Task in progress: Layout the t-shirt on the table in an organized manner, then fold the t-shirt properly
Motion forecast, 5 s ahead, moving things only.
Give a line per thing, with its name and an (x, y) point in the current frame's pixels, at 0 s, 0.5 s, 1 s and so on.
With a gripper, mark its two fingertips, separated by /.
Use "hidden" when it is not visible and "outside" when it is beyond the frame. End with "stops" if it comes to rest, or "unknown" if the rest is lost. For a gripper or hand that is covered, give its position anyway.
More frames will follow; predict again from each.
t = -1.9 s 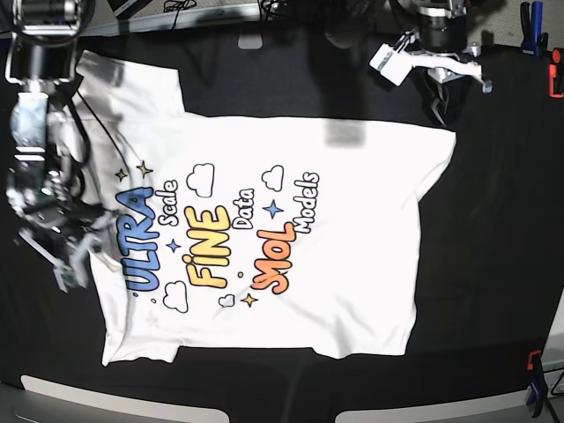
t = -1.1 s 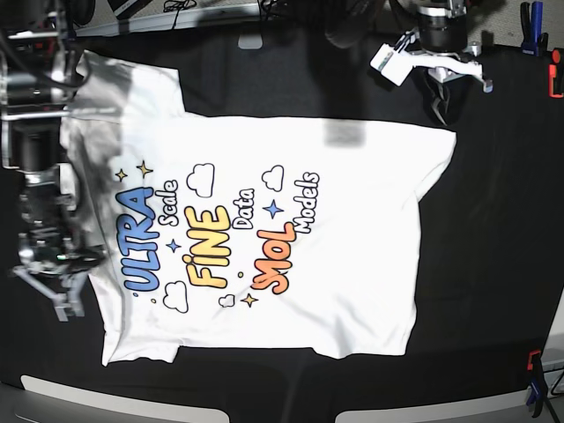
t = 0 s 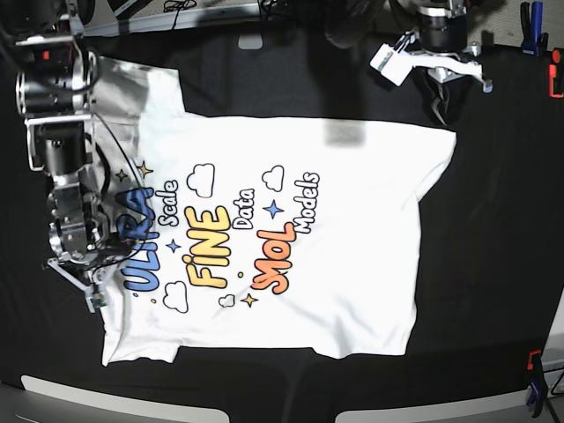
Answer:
robot's left gripper: (447, 121)/(447, 121) (449, 121)/(449, 121) (430, 126)/(430, 126) (437, 150)/(434, 145) (440, 140)/(435, 131) (461, 145)/(458, 137) (434, 143)/(430, 135) (426, 157)/(421, 149) (415, 151)/(415, 151) stops
robot's right gripper: (107, 265)/(86, 269) (26, 273)/(6, 273) (49, 247)/(28, 249) (72, 229)/(50, 237) (102, 203)/(78, 215) (119, 179)/(94, 194) (115, 174)/(89, 189) (121, 94)/(100, 113) (116, 53)/(96, 78) (99, 66)/(80, 90) (91, 77)/(76, 95)

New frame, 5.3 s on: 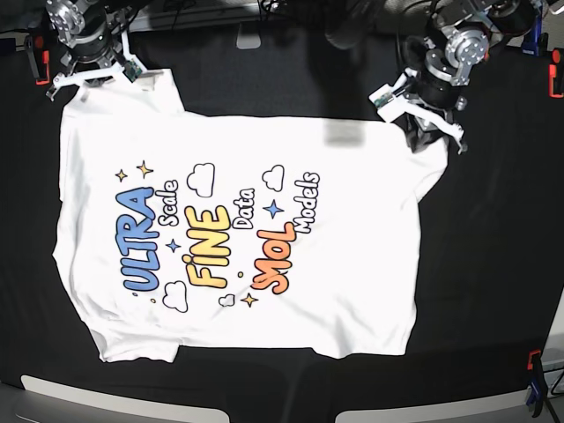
white printed t-shirt: (238, 223) (234, 204) (231, 186) (233, 183) (233, 183) (233, 183) (233, 183) (232, 184) (233, 183) (236, 181) (239, 179)
robot's left gripper: (416, 154)/(416, 154) (436, 158)/(436, 158) (448, 108)/(448, 108) (452, 82)/(452, 82) (443, 88)/(438, 82) (429, 82)/(424, 74) (433, 99)/(427, 91) (432, 108)/(426, 100) (432, 106)/(426, 97) (430, 106)/(430, 106) (435, 81)/(435, 80)
robot's right gripper: (93, 84)/(93, 84) (94, 71)/(93, 72) (58, 21)/(58, 22) (48, 40)/(48, 40) stops

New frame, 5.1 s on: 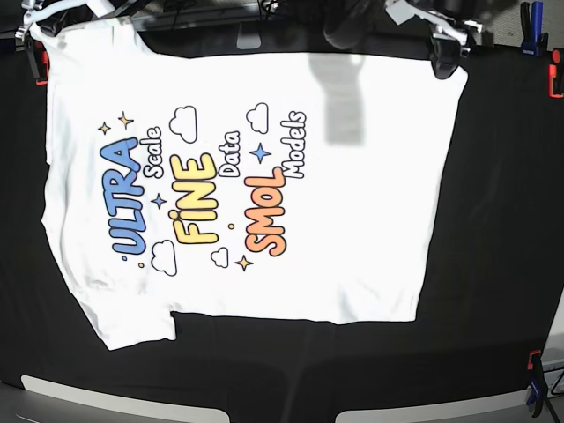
white printed t-shirt: (240, 179) (239, 185) (238, 203) (238, 216) (236, 221) (236, 224) (236, 225) stops
robot's left gripper: (437, 77)/(437, 77) (437, 105)/(436, 105) (441, 152)/(441, 152) (435, 167)/(435, 167) (434, 169)/(434, 168) (430, 170)/(430, 170) (422, 189)/(422, 189) (413, 196)/(412, 196) (417, 195)/(417, 195) (418, 195)/(418, 194) (459, 214)/(450, 203)
robot's right gripper: (50, 38)/(50, 39) (49, 75)/(48, 76) (78, 146)/(78, 146) (88, 179)/(87, 179) (86, 180)/(85, 180) (68, 190)/(68, 190) (80, 217)/(79, 217) (93, 250)/(92, 250) (100, 240)/(77, 254) (79, 245)/(53, 258) (78, 239)/(53, 252)

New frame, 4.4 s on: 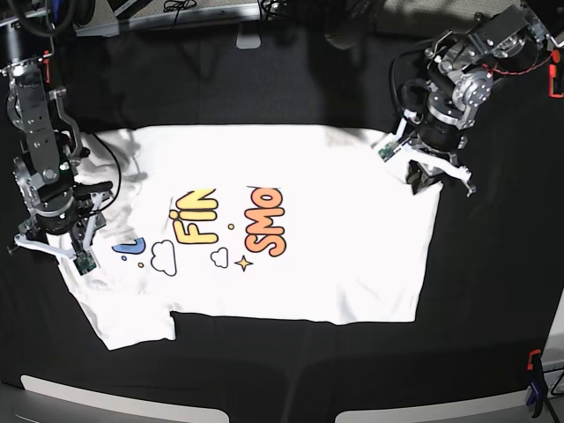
robot's left gripper: (417, 195)/(417, 195) (457, 212)/(448, 201) (443, 239)/(432, 229) (460, 204)/(450, 193) (417, 145)/(411, 132) (411, 148)/(405, 133) (412, 145)/(411, 144) (417, 143)/(417, 141) stops
robot's right gripper: (80, 250)/(54, 263) (78, 240)/(53, 252) (81, 233)/(55, 246) (80, 232)/(55, 245) (93, 244)/(68, 261) (105, 230)/(81, 249) (128, 167)/(108, 193) (73, 122)/(61, 150) (63, 134)/(51, 156) (72, 122)/(61, 144) (81, 153)/(80, 155)

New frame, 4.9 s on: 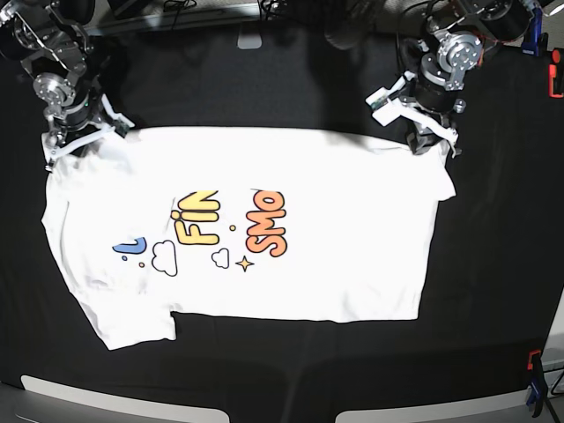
white printed t-shirt: (238, 226) (241, 212) (243, 199) (249, 165) (252, 152) stops
robot's left gripper: (418, 142)/(417, 141) (431, 145)/(431, 144) (431, 119)/(431, 118) (443, 77)/(443, 76) (443, 66)/(442, 65) (456, 68)/(450, 58) (481, 48)/(476, 38) (508, 73)/(502, 64) (554, 154)/(545, 147) (528, 245)/(515, 240) (518, 265)/(505, 260)
robot's right gripper: (85, 146)/(76, 162) (80, 160)/(79, 161) (64, 136)/(63, 137) (71, 88)/(70, 90) (74, 76)/(74, 78) (75, 58)/(66, 81) (84, 55)/(75, 78) (86, 84)/(74, 107) (111, 172)/(91, 192) (130, 267)/(103, 280) (156, 279)/(125, 286)

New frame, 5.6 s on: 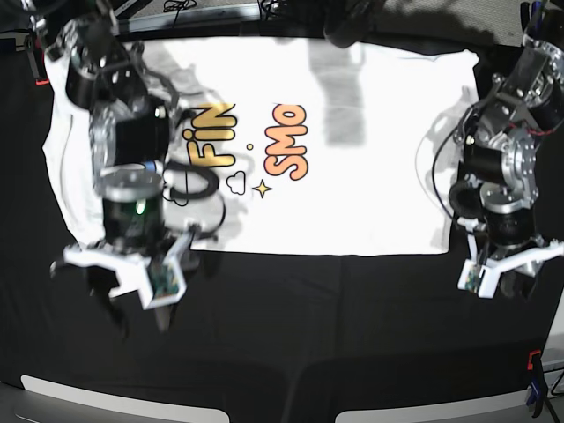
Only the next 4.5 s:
robot's left gripper: (525, 293)/(511, 289) (525, 350)/(510, 347) (515, 339)/(502, 334) (471, 274)/(461, 273) (458, 296)/(451, 300) (464, 259)/(455, 263) (452, 243)/(443, 246) (435, 239)/(427, 242) (432, 241)/(423, 244) (434, 246)/(424, 248)
robot's right gripper: (156, 322)/(122, 329) (131, 386)/(97, 390) (118, 387)/(91, 389) (158, 330)/(136, 335) (142, 334)/(125, 329) (86, 313)/(74, 307) (93, 310)/(80, 305) stops

